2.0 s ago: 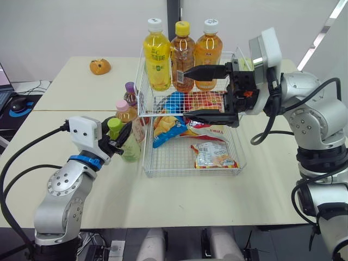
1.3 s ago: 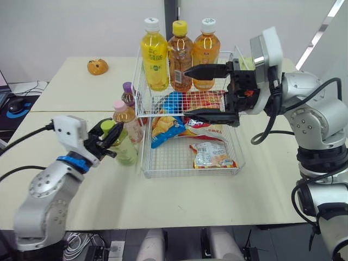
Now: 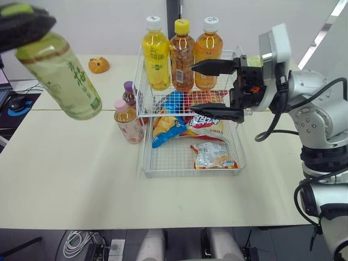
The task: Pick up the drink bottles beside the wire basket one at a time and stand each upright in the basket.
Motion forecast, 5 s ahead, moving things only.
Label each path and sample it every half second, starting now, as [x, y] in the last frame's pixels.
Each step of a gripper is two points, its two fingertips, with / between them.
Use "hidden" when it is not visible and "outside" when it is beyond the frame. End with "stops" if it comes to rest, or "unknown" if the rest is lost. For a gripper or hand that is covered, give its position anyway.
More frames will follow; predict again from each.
green-capped tea bottle: [57, 69] [76, 26] [143, 31] [181, 44] [204, 64] [209, 70] [208, 70] [205, 70] [202, 70] [204, 70] [208, 71]
left gripper: [47, 11]/[57, 21] outside outside outside [220, 24]/[226, 36] [223, 33]/[230, 44] [222, 30]/[233, 47] [195, 13]/[205, 21] [146, 10]/[160, 11] [35, 67]/[67, 71] [40, 131]/[71, 131]
right gripper: [190, 67]/[189, 108] [202, 64]/[196, 101] [221, 60]/[210, 94] [230, 63]/[217, 97] [232, 66]/[219, 99] [232, 67]/[219, 99] [232, 65]/[218, 98] [227, 67]/[214, 100] [220, 67]/[209, 101] [209, 66]/[203, 101] [203, 73]/[200, 111]

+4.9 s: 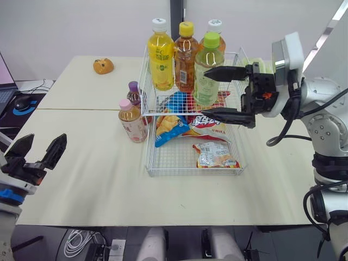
pink-capped tea bottle: [133, 121] [132, 122] [131, 122] [131, 122] [131, 122] [127, 121] [114, 120] [89, 91] [90, 57] [124, 41] [146, 53]
left gripper: [34, 134]/[65, 133] [65, 121]/[94, 124] [96, 109]/[123, 115] [107, 102]/[131, 109] [114, 98]/[135, 104] [120, 96]/[131, 100] [107, 91]/[117, 96] [82, 50]/[92, 58] [85, 12]/[95, 18] [125, 4]/[134, 6] [150, 15]/[158, 21]
right gripper: [203, 73]/[200, 111] [203, 72]/[199, 110] [203, 71]/[199, 110] [205, 72]/[199, 110] [207, 72]/[200, 110] [207, 73]/[200, 110] [206, 72]/[200, 110] [204, 72]/[199, 110] [204, 70]/[198, 108] [207, 69]/[199, 105] [209, 69]/[200, 105]

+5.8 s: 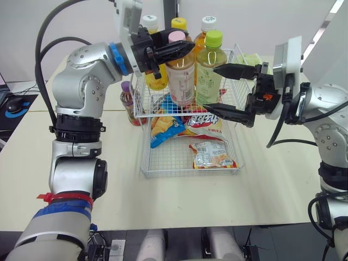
green-capped tea bottle: [210, 71] [210, 71] [211, 71] [213, 73] [215, 74] [216, 74] [217, 74] [217, 74] stops
purple-capped iced tea bottle: [132, 104] [132, 104] [133, 104] [135, 105] [137, 105] [138, 105] [139, 105] [138, 104] stops
left gripper: [189, 33]/[195, 44] [170, 10]/[187, 36] [79, 33]/[106, 48] [48, 100]/[76, 103] [59, 136]/[87, 135] [66, 133]/[94, 134] [77, 113]/[104, 116] [100, 94]/[126, 100] [119, 83]/[140, 90] [128, 79]/[142, 85] [129, 81]/[140, 84]
right gripper: [213, 70]/[203, 105] [213, 70]/[203, 106] [222, 72]/[213, 107] [223, 87]/[215, 124] [223, 93]/[214, 130] [225, 90]/[214, 126] [225, 90]/[214, 126] [224, 90]/[213, 126] [223, 89]/[212, 125] stops

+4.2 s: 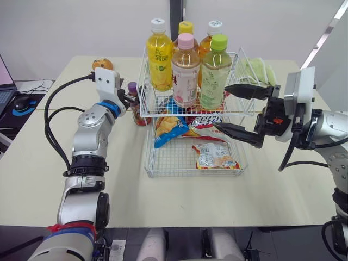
purple-capped iced tea bottle: [138, 104] [137, 104] [126, 105] [114, 89] [125, 50] [143, 40] [149, 64] [152, 71] [152, 71] [154, 71] [154, 72]
left gripper: [123, 78]/[142, 85] [129, 80]/[142, 84] [120, 79]/[129, 82] [109, 58]/[117, 62] [119, 17]/[127, 18] [136, 4]/[144, 6] [153, 22]/[160, 33] [154, 28]/[164, 46] [140, 4]/[157, 30] [62, 42]/[85, 52] [59, 113]/[84, 118]
right gripper: [223, 88]/[212, 124] [223, 87]/[212, 124] [220, 88]/[209, 125] [215, 88]/[205, 125] [213, 85]/[202, 123] [212, 84]/[201, 122] [212, 84]/[201, 122] [212, 85]/[201, 122] [212, 85]/[201, 122] [248, 55]/[235, 90] [270, 95]/[257, 119]

